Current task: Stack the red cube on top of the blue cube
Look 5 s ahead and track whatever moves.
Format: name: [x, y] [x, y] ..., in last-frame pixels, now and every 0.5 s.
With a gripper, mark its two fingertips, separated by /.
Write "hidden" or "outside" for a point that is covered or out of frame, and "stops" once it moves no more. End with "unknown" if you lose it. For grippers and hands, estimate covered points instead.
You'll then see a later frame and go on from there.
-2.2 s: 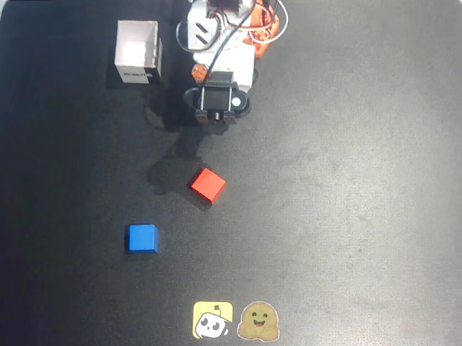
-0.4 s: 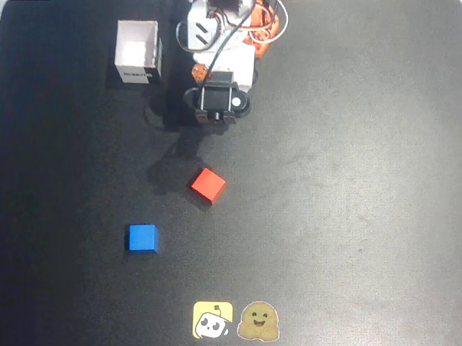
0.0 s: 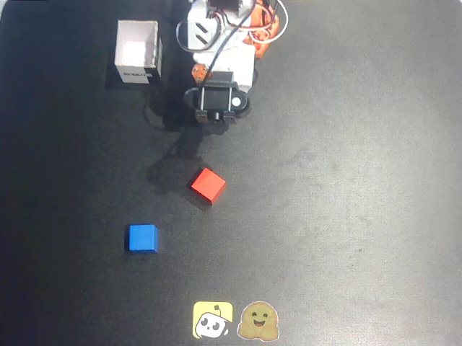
gripper: [226, 114]/[226, 114] [225, 114]/[225, 114] [225, 115]/[225, 115] [218, 129]/[218, 129] [210, 168]/[209, 168] [207, 178]/[207, 178] [210, 171]/[210, 171] [215, 160]/[200, 169] [226, 161]/[205, 174] [226, 159]/[204, 174] [225, 163]/[206, 182]

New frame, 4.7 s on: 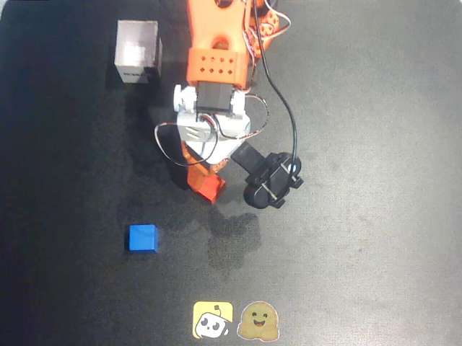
red cube: [209, 185] [209, 185] [209, 185] [194, 180] [180, 174] [158, 170] [137, 175] [144, 211] [140, 218] [139, 221] [135, 228]
gripper: [226, 158]/[206, 176] [225, 168]/[206, 186] [223, 175]/[204, 193] [221, 175]/[210, 184] [204, 169]/[189, 173] [167, 172]/[153, 169] [151, 171]/[136, 167] [161, 210]/[145, 206] [156, 223]/[141, 219] [157, 224]/[142, 220] [153, 231]/[138, 227]

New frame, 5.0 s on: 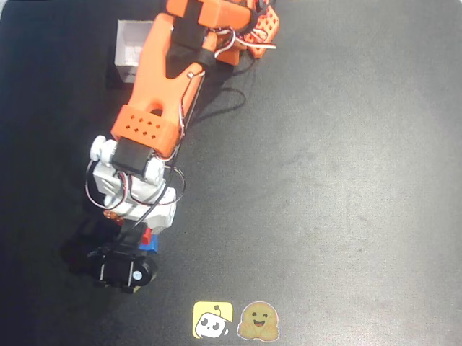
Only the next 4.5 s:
red cube: [135, 228] [134, 235] [134, 236] [135, 237] stops
gripper: [153, 231]/[138, 227] [150, 238]/[136, 234] [150, 240]/[135, 235] [152, 240]/[136, 235] [155, 241]/[129, 234] [148, 235]/[114, 231] [191, 180]/[191, 180] [218, 157]/[217, 157] [228, 134]/[228, 134] [232, 115]/[231, 115]

